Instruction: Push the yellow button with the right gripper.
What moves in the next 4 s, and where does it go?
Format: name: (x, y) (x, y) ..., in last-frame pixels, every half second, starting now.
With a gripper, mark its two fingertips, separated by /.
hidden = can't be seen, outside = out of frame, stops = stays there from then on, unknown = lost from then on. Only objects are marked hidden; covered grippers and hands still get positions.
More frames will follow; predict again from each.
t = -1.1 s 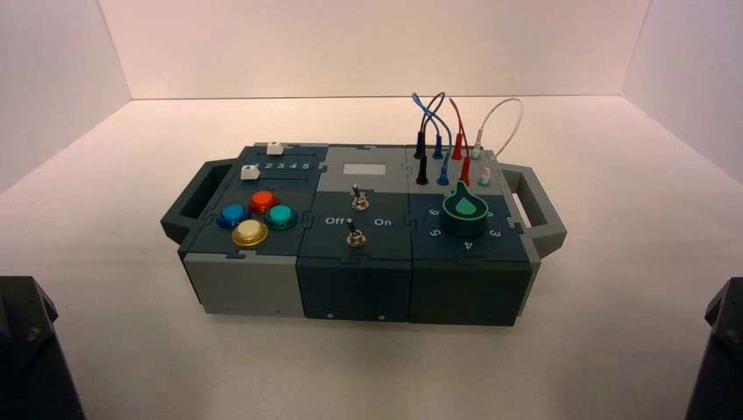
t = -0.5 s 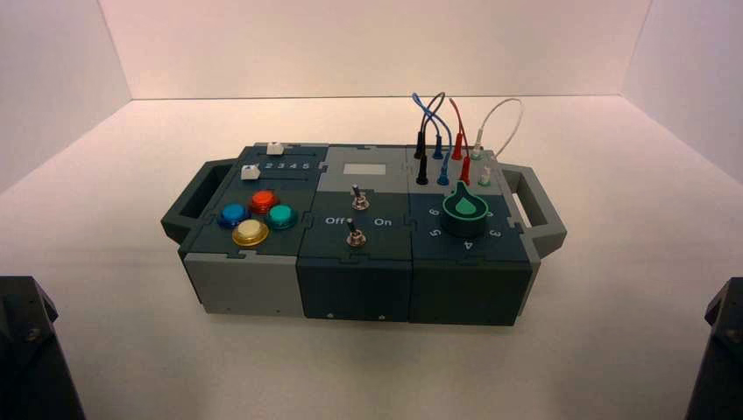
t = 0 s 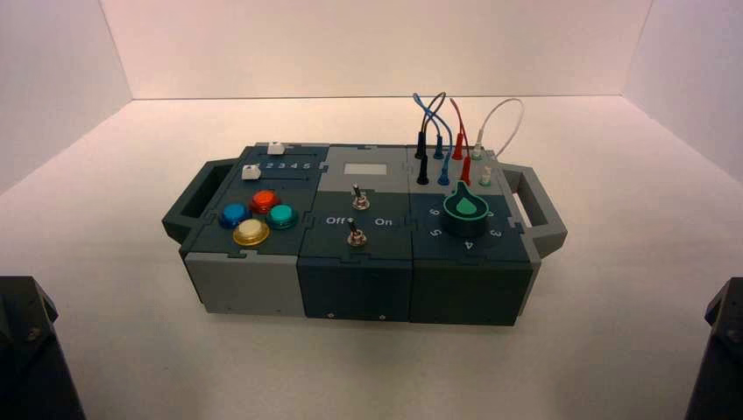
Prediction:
robot's left gripper: outside outside outside (121, 6)/(121, 6) (111, 34)/(112, 34) (91, 58)/(91, 58) (81, 58)/(81, 58) (79, 65)/(79, 65) (83, 70)/(83, 70)
robot's right gripper: outside outside outside (352, 85)/(352, 85) (295, 169)/(295, 169) (248, 214)/(248, 214) (237, 227)/(237, 226) (258, 219)/(258, 219) (242, 178)/(242, 178)

